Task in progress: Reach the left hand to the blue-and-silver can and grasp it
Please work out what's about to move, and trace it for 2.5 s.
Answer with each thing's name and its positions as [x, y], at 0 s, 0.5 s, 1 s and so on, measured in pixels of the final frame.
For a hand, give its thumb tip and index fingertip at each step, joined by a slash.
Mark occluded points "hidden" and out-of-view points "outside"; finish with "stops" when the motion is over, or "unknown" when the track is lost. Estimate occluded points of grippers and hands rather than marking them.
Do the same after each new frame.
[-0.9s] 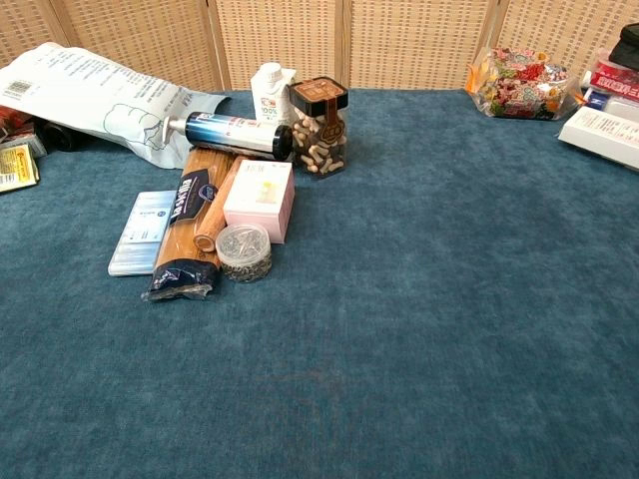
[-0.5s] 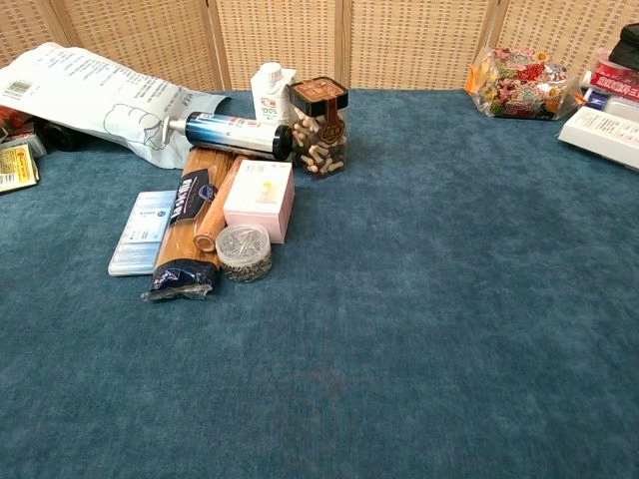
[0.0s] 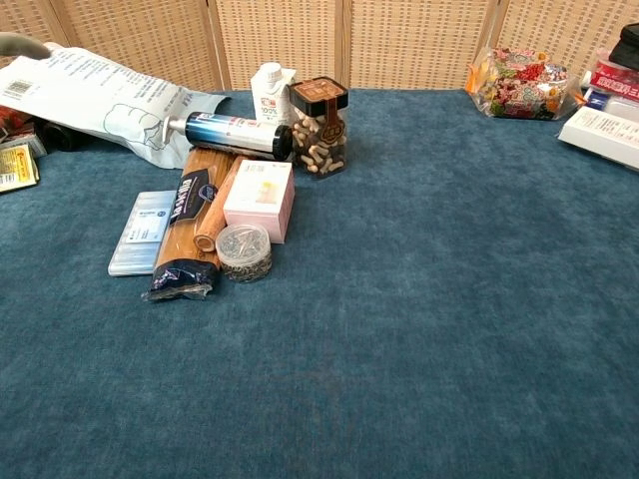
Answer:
blue-and-silver can: [233, 136] [233, 136] [233, 136] [234, 139] [228, 104] hidden
left robot hand: [0, 142]/[49, 55] [141, 155]/[183, 67] [193, 157]/[226, 79] [220, 166]/[239, 111] [224, 133]/[236, 84] outside

